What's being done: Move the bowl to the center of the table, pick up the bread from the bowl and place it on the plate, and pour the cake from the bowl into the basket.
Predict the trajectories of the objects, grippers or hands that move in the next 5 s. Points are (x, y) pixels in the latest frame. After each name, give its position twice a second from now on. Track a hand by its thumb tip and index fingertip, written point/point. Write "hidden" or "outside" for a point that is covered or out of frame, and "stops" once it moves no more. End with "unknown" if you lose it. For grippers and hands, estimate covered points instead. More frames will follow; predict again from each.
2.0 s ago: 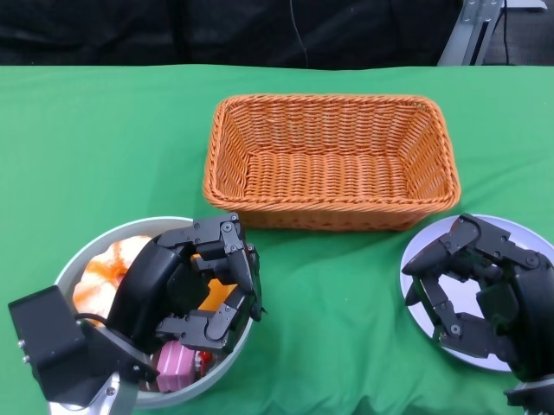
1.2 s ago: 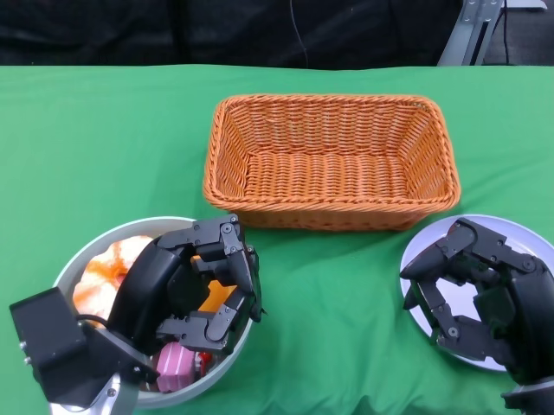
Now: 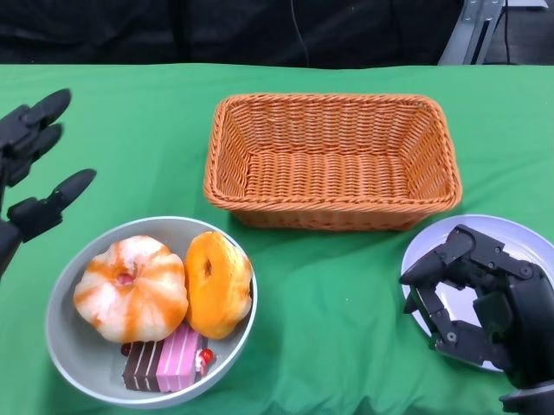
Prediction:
grey bowl: (151, 311) (151, 311) (151, 311) (151, 311) (152, 314) (159, 319) (167, 324) (176, 328) (181, 329) (185, 329) (191, 330)
white and orange striped bun: (131, 289) (131, 289) (131, 289) (131, 289) (131, 292) (139, 295) (148, 299) (157, 304) (165, 304) (172, 304) (180, 303)
golden ring-shaped bread: (218, 284) (218, 284) (218, 284) (218, 284) (219, 287) (227, 293) (236, 300) (246, 307) (251, 311) (255, 314) (260, 319)
brown and pink cake: (163, 360) (163, 360) (163, 360) (163, 360) (164, 362) (170, 368) (177, 373) (185, 378) (187, 379) (188, 378) (192, 379)
left robot hand: (94, 172)/(69, 91) (69, 201)/(40, 145) (74, 212)/(63, 170) (83, 244)/(81, 208) (102, 268)/(104, 234) (117, 274)/(120, 240) (130, 275)/(134, 241) (143, 276)/(148, 242) (156, 266)/(155, 234) (169, 255)/(161, 224) (177, 239)/(164, 204)
right robot hand: (414, 283)/(399, 280) (410, 286)/(396, 283) (409, 288)/(395, 284) (409, 289)/(395, 285) (408, 289)/(394, 285) (407, 289)/(394, 286) (407, 289)/(393, 286) (407, 290)/(393, 286) (405, 292)/(392, 289) (403, 295)/(390, 292) (401, 297)/(388, 294)

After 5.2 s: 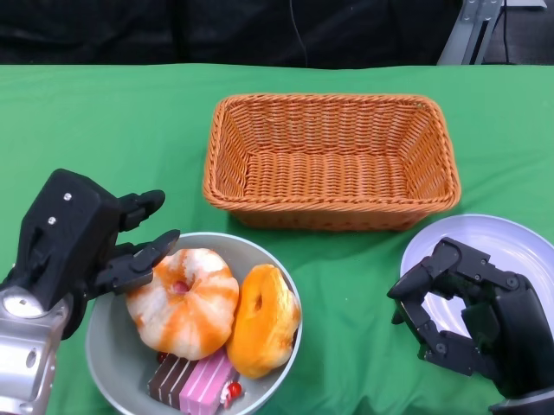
grey bowl: (194, 330) (194, 330) (194, 330) (194, 330) (197, 331) (205, 334) (223, 340) (243, 342) (258, 343) (273, 343) (278, 342)
white and orange striped bun: (183, 303) (183, 303) (183, 303) (183, 303) (186, 304) (195, 307) (216, 313) (241, 316) (258, 317) (275, 318) (283, 317)
golden ring-shaped bread: (263, 321) (263, 321) (263, 321) (263, 321) (266, 322) (274, 327) (291, 342) (308, 358) (321, 366) (332, 375) (334, 378)
brown and pink cake: (194, 380) (194, 380) (194, 380) (194, 380) (197, 380) (203, 383) (215, 388) (225, 388) (232, 386) (241, 384) (243, 382)
left robot hand: (179, 232)/(164, 194) (172, 232)/(156, 190) (139, 250)/(123, 200) (133, 285)/(121, 237) (134, 306)/(127, 258) (144, 313)/(141, 266) (168, 309)/(165, 263) (199, 300)/(192, 252) (216, 293)/(212, 244) (232, 288)/(231, 236) (240, 281)/(238, 225)
right robot hand: (400, 297)/(388, 294) (399, 298)/(387, 295) (399, 297)/(386, 294) (399, 299)/(386, 296) (399, 299)/(386, 296) (397, 299)/(385, 295) (394, 299)/(382, 295) (393, 300)/(382, 297) (392, 302)/(382, 300) stops

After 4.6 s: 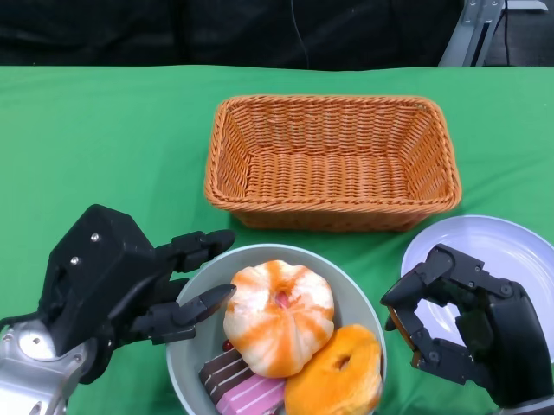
grey bowl: (276, 343) (279, 342) (265, 343) stops
golden ring-shaped bread: (334, 376) (334, 379) (321, 375) stops
left robot hand: (235, 287)/(235, 234) (241, 279)/(239, 223) (230, 259)/(223, 199) (224, 240)/(214, 175) (202, 222)/(204, 176) (164, 221)/(180, 213) (160, 211)/(171, 206) (164, 208)/(175, 204) (167, 207)/(178, 203) (167, 207)/(178, 202) (171, 205)/(181, 201)
right robot hand: (391, 304)/(381, 302) (390, 307)/(379, 303) (390, 308)/(379, 304) (390, 309)/(379, 306) (394, 310)/(383, 306) (396, 312)/(385, 309) (404, 306)/(392, 302) (402, 298)/(389, 293) (355, 330)/(328, 271) (328, 355)/(286, 255) (312, 365)/(261, 270)

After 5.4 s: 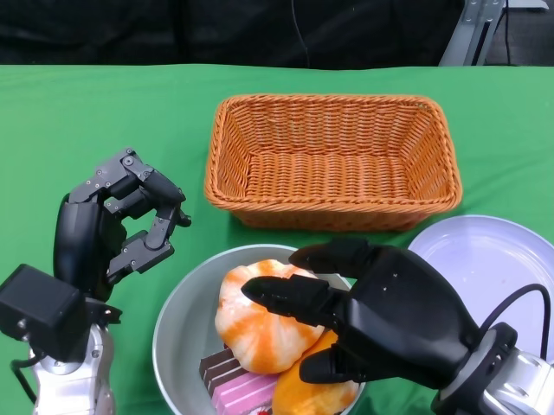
white and orange striped bun: (270, 316) (270, 316) (270, 316) (270, 316) (267, 316) (263, 316) (260, 315) (258, 314) (254, 311) stops
golden ring-shaped bread: (318, 373) (318, 373) (316, 375) (315, 377) (312, 379) (308, 381) (304, 382) (301, 383) (296, 383) (292, 384) (296, 387)
brown and pink cake: (238, 382) (238, 382) (237, 382) (236, 382) (234, 381) (232, 381) (231, 381) (230, 380) (227, 377) stops
left robot hand: (176, 204)/(184, 200) (182, 197)/(184, 195) (179, 196)/(184, 194) (176, 195)/(182, 192) (173, 195)/(179, 191) (169, 197)/(176, 191) (168, 194)/(180, 190) (166, 193)/(183, 192) stops
right robot hand: (299, 371)/(241, 288) (297, 378)/(238, 305) (295, 370)/(240, 303) (291, 367)/(240, 305) (290, 367)/(242, 306) (283, 368)/(236, 305) (279, 368)/(230, 302) (275, 366)/(224, 299) (270, 362)/(219, 296) (264, 359)/(217, 296) (263, 360)/(217, 298)

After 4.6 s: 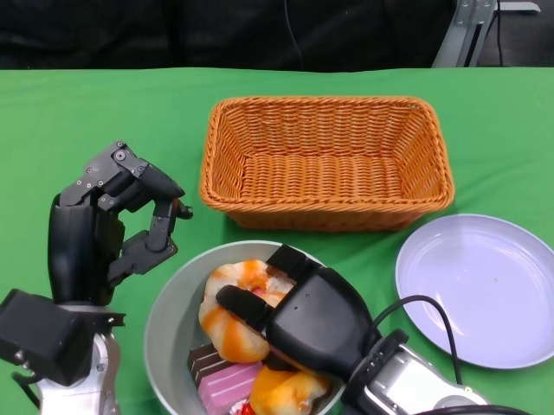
grey bowl: (253, 339) (254, 342) (255, 344) (255, 350) (257, 354) (264, 346) (267, 335) (268, 325) stops
white and orange striped bun: (253, 310) (252, 313) (252, 317) (251, 322) (253, 323) (262, 312) (271, 299) (278, 282) (284, 258) (315, 251) (391, 242)
golden ring-shaped bread: (292, 384) (297, 388) (303, 392) (309, 398) (312, 400) (316, 391) (316, 380) (316, 368) (318, 360) stops
brown and pink cake: (225, 376) (226, 380) (227, 384) (228, 390) (229, 394) (232, 383) (236, 370) (240, 359) stops
left robot hand: (165, 193)/(184, 193) (165, 194)/(183, 194) (165, 196)/(183, 195) (165, 197)/(180, 196) (166, 201)/(177, 200) (167, 204)/(177, 203) (168, 205)/(177, 204) (167, 206)/(176, 205) (164, 205)/(171, 205) (160, 206)/(167, 205) (158, 206)/(164, 206)
right robot hand: (263, 359)/(216, 296) (263, 360)/(218, 299) (263, 362)/(219, 302) (261, 366)/(219, 308) (263, 367)/(223, 310) (272, 356)/(232, 298) (280, 342)/(243, 285) (288, 325)/(254, 269) (295, 310)/(265, 243) (325, 307)/(301, 234) (396, 299)/(381, 223)

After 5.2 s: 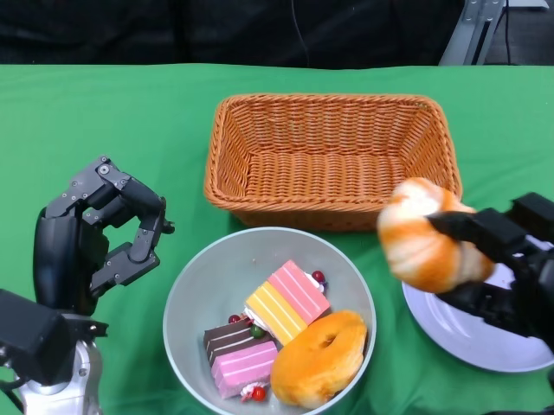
white and orange striped bun: (435, 236) (508, 258) (525, 267) (517, 271) (501, 288) (495, 293) stops
right robot hand: (435, 293)/(426, 218) (499, 310)/(499, 239) (515, 314)/(519, 249) (508, 313)/(510, 252) (495, 327)/(493, 267) (488, 332)/(484, 270) (479, 339)/(477, 257) (456, 340)/(453, 250) (416, 348)/(400, 252) (378, 365)/(342, 266) (359, 369)/(317, 274)

